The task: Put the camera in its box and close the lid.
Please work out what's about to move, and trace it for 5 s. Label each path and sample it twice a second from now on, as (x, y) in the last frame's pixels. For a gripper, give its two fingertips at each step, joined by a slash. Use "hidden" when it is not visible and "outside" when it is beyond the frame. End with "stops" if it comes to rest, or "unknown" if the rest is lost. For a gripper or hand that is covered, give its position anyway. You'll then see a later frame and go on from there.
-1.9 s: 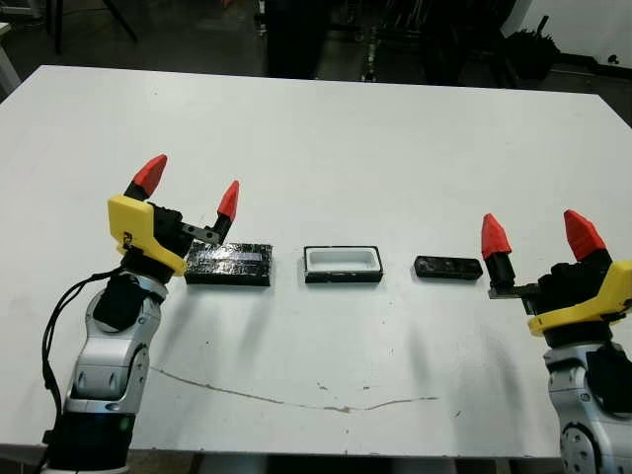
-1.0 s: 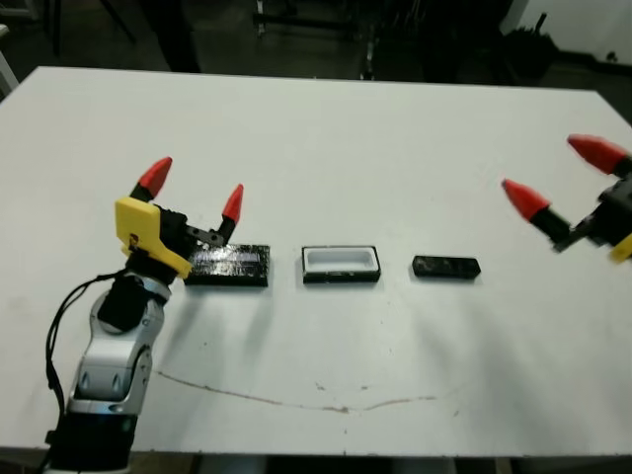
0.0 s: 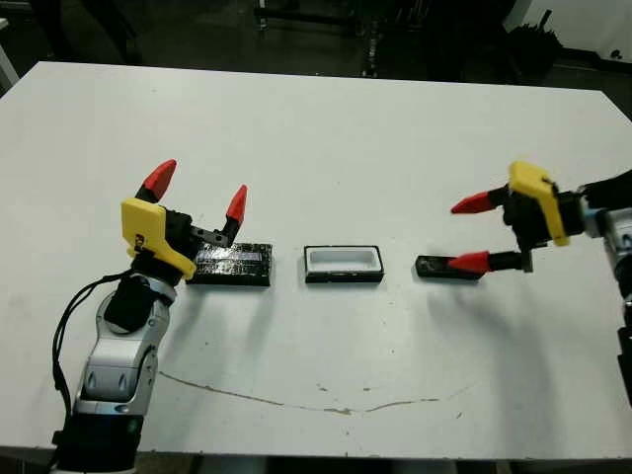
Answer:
small black camera: (448, 268) (448, 268) (448, 268) (448, 265) (450, 260) (443, 236) (394, 211) (346, 207) (339, 217) (338, 232) (339, 247)
right gripper: (447, 263)/(451, 211) (438, 282)/(437, 232) (434, 287)/(433, 243) (433, 278)/(433, 246) (436, 269)/(437, 245) (430, 245)/(434, 222) (381, 221)/(384, 197) (334, 217)/(334, 192) (325, 228)/(327, 204) (325, 242)/(327, 218) (326, 257)/(328, 234)

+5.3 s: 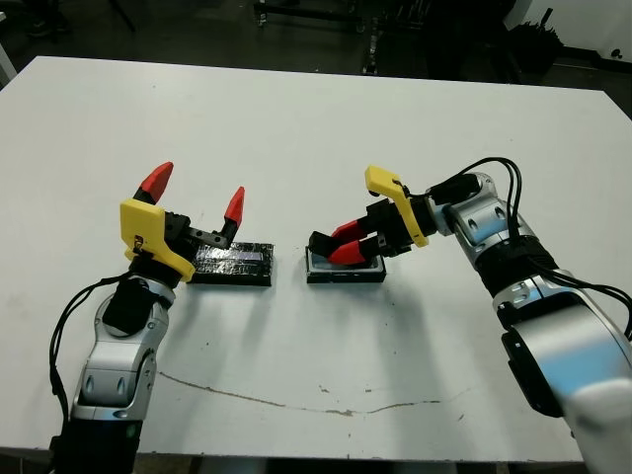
left gripper: (171, 162)/(243, 187) (171, 162)/(243, 187) (171, 162)/(243, 187) (172, 162)/(244, 187) (173, 162)/(244, 187) (171, 149)/(240, 183) (175, 131)/(231, 182) (223, 168)/(243, 226) (251, 197)/(247, 259) (248, 216)/(241, 277) (242, 227)/(233, 286)
right gripper: (328, 260)/(330, 237) (333, 264)/(335, 241) (337, 265)/(337, 242) (346, 260)/(346, 228) (356, 254)/(356, 211) (384, 234)/(397, 194) (434, 207)/(471, 187) (472, 224)/(489, 215) (495, 234)/(501, 231) stops

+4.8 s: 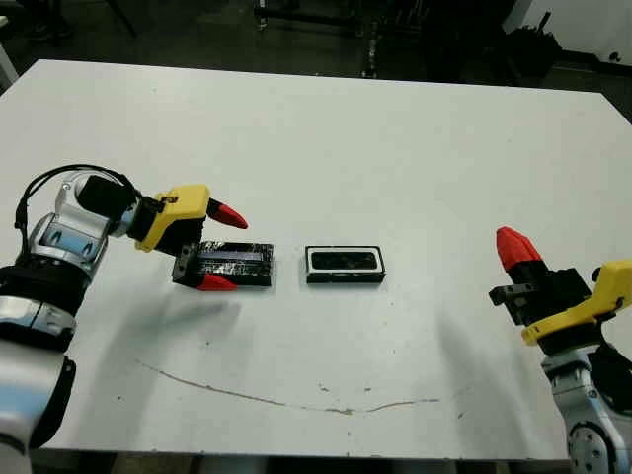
glossy black box lid: (228, 264) (228, 264) (229, 262) (232, 257) (242, 242) (266, 216) (292, 221) (299, 237) (305, 246) (309, 251) (315, 256)
left gripper: (247, 227)/(237, 287) (234, 226)/(228, 284) (226, 230)/(221, 284) (222, 239)/(222, 280) (226, 229)/(231, 264) (245, 207)/(255, 242) (271, 208)/(279, 246) (280, 224)/(288, 261) (287, 231)/(293, 269) (292, 234)/(296, 273) (298, 238)/(301, 278)
right gripper: (498, 230)/(505, 227) (491, 230)/(497, 227) (493, 228)/(499, 225) (493, 229)/(499, 226) (494, 230)/(500, 227) (492, 232)/(499, 228) (490, 232)/(496, 229) (487, 234)/(494, 230) (485, 234)/(492, 230) stops

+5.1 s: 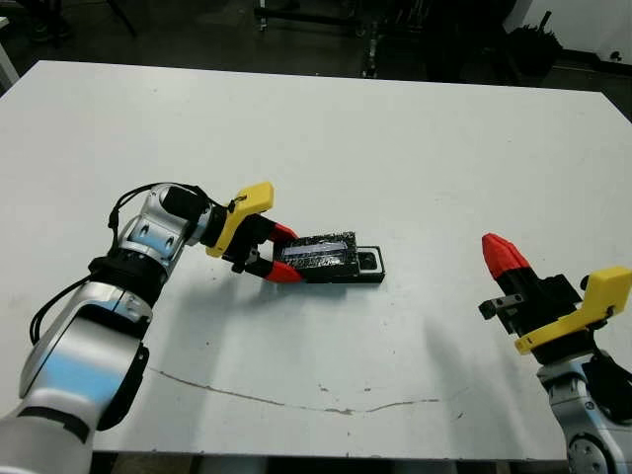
glossy black box lid: (316, 257) (323, 259) (335, 260) (347, 261) stops
left gripper: (299, 239)/(302, 278) (306, 242)/(310, 281) (318, 242)/(321, 282) (329, 243)/(335, 282) (336, 243)/(341, 287) (341, 244)/(345, 294) (346, 244)/(350, 301) (324, 175)/(347, 236) (311, 155)/(354, 190) (332, 205)/(357, 217) (352, 228)/(359, 233)

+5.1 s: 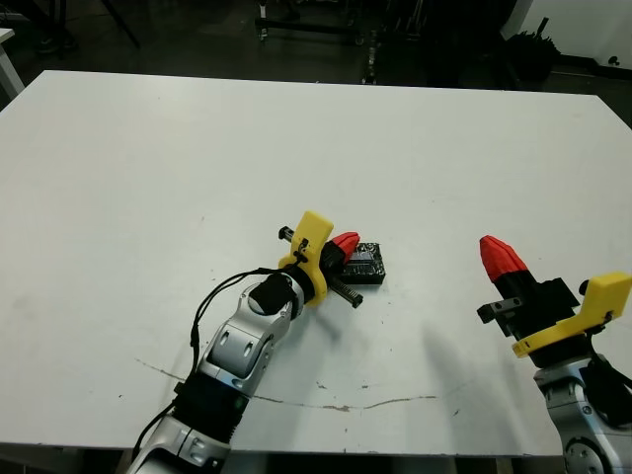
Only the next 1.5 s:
left gripper: (357, 233)/(359, 236) (289, 198)/(293, 201) (183, 154)/(189, 156) (155, 169)/(162, 170)
right gripper: (481, 239)/(487, 235) (482, 239)/(487, 235) (500, 231)/(506, 229) (523, 221)/(530, 219)

